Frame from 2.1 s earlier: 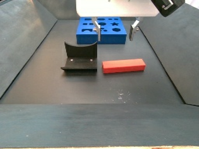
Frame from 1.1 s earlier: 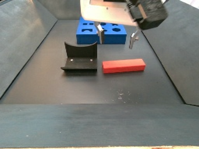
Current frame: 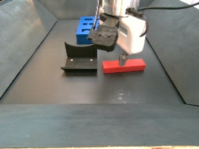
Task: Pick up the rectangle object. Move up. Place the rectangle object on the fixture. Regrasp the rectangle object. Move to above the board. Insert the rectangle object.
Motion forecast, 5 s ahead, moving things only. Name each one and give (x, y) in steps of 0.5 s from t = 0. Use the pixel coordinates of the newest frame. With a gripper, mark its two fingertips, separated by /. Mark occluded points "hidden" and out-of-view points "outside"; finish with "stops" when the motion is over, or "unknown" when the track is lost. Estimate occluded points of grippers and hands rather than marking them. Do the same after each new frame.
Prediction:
red rectangular block: (124, 66) (124, 66) (124, 66) (124, 66) (124, 65) (124, 65) (125, 60) (126, 55) (127, 49) (128, 40) (130, 29)
gripper: (109, 52)/(121, 64) (110, 55)/(119, 68) (108, 57)/(115, 70) (107, 61)/(112, 75) (108, 65)/(110, 71) (108, 65)/(111, 71) (109, 64)/(112, 70) (109, 54)/(112, 61) (109, 48)/(112, 54) (109, 38)/(112, 45) (110, 26)/(114, 32)

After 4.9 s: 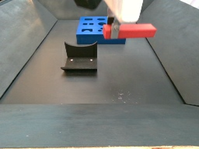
red rectangular block: (129, 31) (131, 18) (122, 11) (117, 7) (111, 7) (104, 8) (99, 10) (94, 11) (90, 12) (86, 12) (84, 16)
gripper: (110, 30)/(113, 36) (110, 18)/(115, 24) (105, 11)/(112, 15) (104, 11)/(113, 14) (101, 11)/(112, 13) (97, 16)/(109, 17) (93, 18)/(106, 18) (87, 19)/(100, 18) (82, 19)/(95, 18) (79, 19)/(92, 18) (78, 21)/(90, 21)

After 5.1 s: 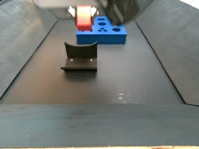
red rectangular block: (84, 17) hidden hidden hidden (82, 47) stops
gripper: (78, 25)/(91, 25) (80, 42)/(91, 42) (79, 55)/(89, 55) (70, 58)/(93, 58) (67, 46)/(92, 46) (64, 30)/(90, 29) (61, 7)/(88, 5) outside outside outside outside

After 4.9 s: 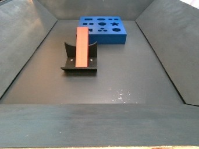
red rectangular block: (82, 47) (82, 47) (82, 47) (82, 47) (82, 47) (80, 44) (81, 31) (82, 17) (86, 5) (103, 0) hidden
gripper: outside outside (67, 8)/(92, 6) (69, 26)/(93, 24) (71, 40)/(92, 39) (76, 40)/(86, 39) (76, 25)/(87, 25) (76, 7)/(88, 7) outside outside outside

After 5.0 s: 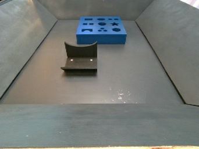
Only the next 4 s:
red rectangular block: hidden hidden hidden hidden (91, 1) (88, 2) (87, 4) (90, 6) (88, 6)

